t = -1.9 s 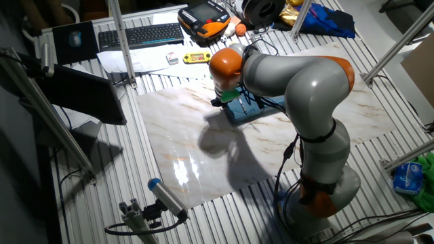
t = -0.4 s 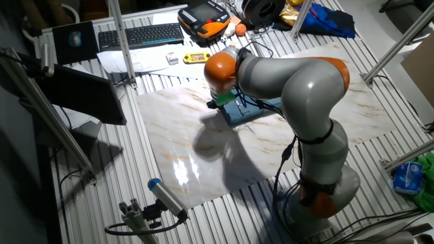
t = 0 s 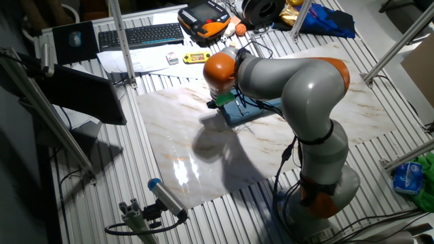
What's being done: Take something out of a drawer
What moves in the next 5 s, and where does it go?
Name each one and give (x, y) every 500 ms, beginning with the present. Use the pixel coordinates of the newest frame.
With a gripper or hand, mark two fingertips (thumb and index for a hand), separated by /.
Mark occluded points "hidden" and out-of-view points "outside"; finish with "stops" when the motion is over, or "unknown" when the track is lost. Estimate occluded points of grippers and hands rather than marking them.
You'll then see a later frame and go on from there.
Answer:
gripper: (219, 107)/(220, 106) (220, 104)/(221, 103) (223, 101)/(228, 99) (229, 101)/(236, 98) (234, 106)/(242, 103) (235, 110)/(244, 107) (236, 109)/(241, 108) (235, 109)/(240, 108) (236, 109)/(240, 108) (237, 109)/(239, 108) (236, 105)/(238, 104)

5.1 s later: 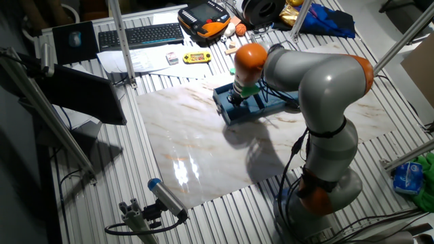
pen: (238, 102) (234, 98) (225, 103) (220, 108) (217, 114) (215, 118) (215, 119) (216, 120) stops
gripper: (235, 104)/(237, 103) (231, 98)/(233, 97) (223, 101)/(226, 101) (220, 105)/(222, 105) (216, 111)/(218, 110) (214, 114)/(216, 113) (212, 115)/(214, 115) (211, 116)/(215, 116) (211, 115)/(216, 114) (218, 108)/(218, 108) (228, 99)/(228, 99)

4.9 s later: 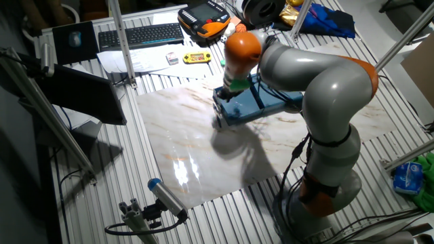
human hand: outside (167, 5)/(162, 7) (154, 8)/(151, 12) (156, 15)/(151, 21) (161, 16)/(157, 23) (165, 16)/(162, 24) (162, 13)/(160, 21) (160, 12)/(158, 19) stops
gripper: (227, 100)/(227, 100) (236, 95)/(236, 95) (240, 95)/(240, 95) (241, 95)/(241, 95) (243, 95)/(243, 95) (243, 95)/(243, 95) (243, 95)/(243, 95) (243, 95)/(243, 95) (243, 95)/(243, 95) (247, 92)/(247, 92) (247, 92)/(247, 92)

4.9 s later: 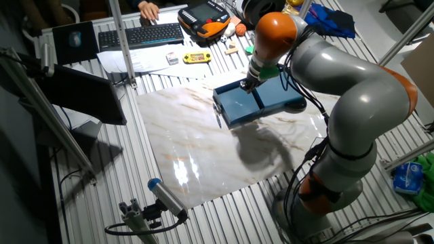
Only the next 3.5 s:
human hand: (159, 12)/(157, 19) (159, 12)/(157, 19) (158, 12)/(156, 19) (159, 13)/(157, 21) (163, 18)/(161, 27) (167, 20)/(165, 30) (162, 23)/(160, 32) (150, 26)/(146, 35)

